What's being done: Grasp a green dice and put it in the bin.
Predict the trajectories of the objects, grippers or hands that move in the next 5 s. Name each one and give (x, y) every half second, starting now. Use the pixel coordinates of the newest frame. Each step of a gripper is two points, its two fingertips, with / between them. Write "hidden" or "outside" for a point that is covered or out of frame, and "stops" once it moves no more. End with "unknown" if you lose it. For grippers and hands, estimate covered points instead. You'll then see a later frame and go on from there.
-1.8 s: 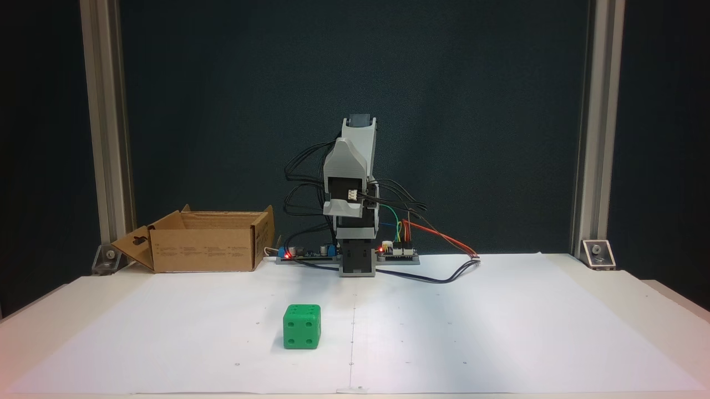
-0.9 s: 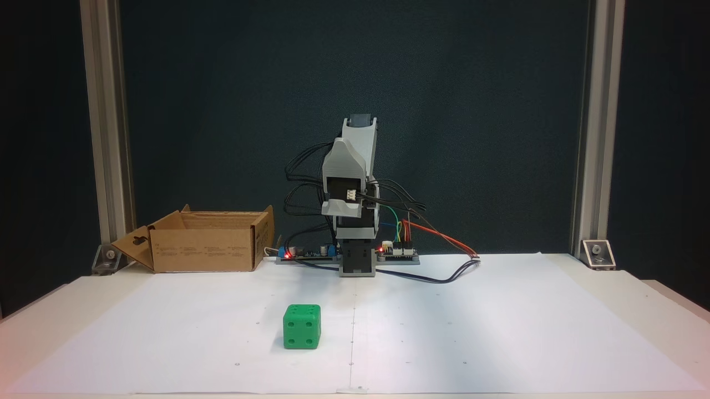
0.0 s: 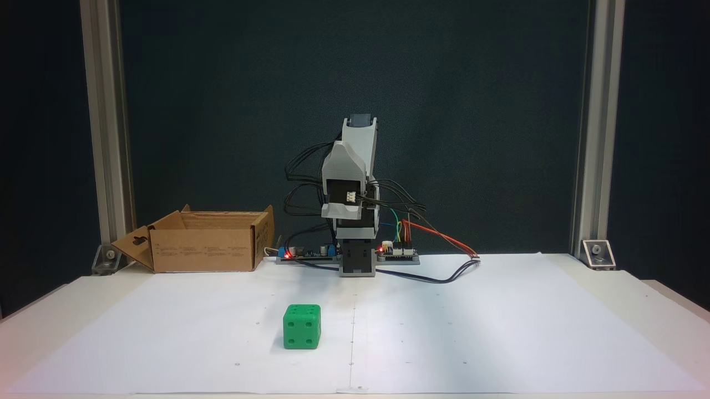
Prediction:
grey robot gripper: (338, 143)/(336, 211) (338, 145)/(336, 214) (336, 166)/(336, 236) (331, 216)/(335, 244) (324, 251)/(332, 248) (315, 234)/(325, 235) (306, 216)/(317, 221) (301, 225)/(313, 228) (301, 251)/(312, 247) (299, 272)/(310, 263) (296, 289)/(309, 277)

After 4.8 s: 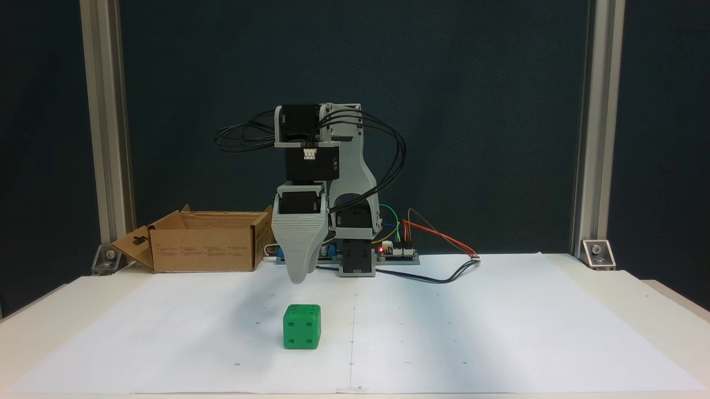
green dice: (302, 327) (302, 327) (302, 327) (302, 327) (304, 324) (296, 262) (286, 184) (202, 180) (205, 222) hidden hidden
grey robot gripper: (296, 280)/(308, 270) (297, 301)/(309, 288) (297, 322)/(309, 306) (290, 341)/(304, 320) (291, 346)/(303, 325) (280, 279)/(294, 267) (265, 195)/(284, 193) (181, 184)/(216, 191) (184, 228)/(225, 230) (173, 214)/(224, 226) (163, 136)/(200, 171)

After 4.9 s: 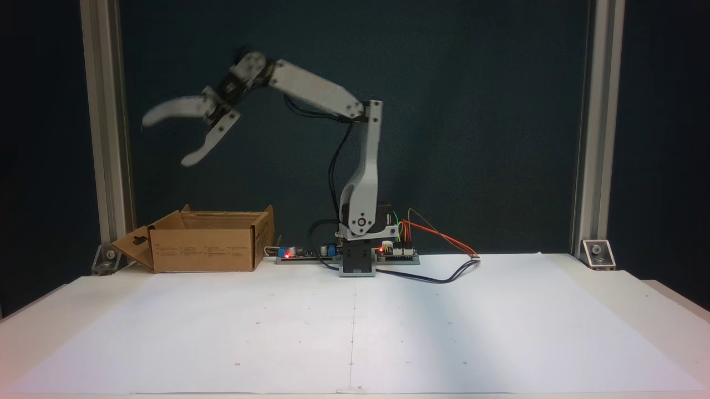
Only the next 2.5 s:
grey robot gripper: (144, 123)/(184, 163) (238, 188)/(261, 204) (332, 254)/(338, 246) (334, 216)/(338, 235) (336, 178)/(338, 225) (338, 147)/(338, 216)

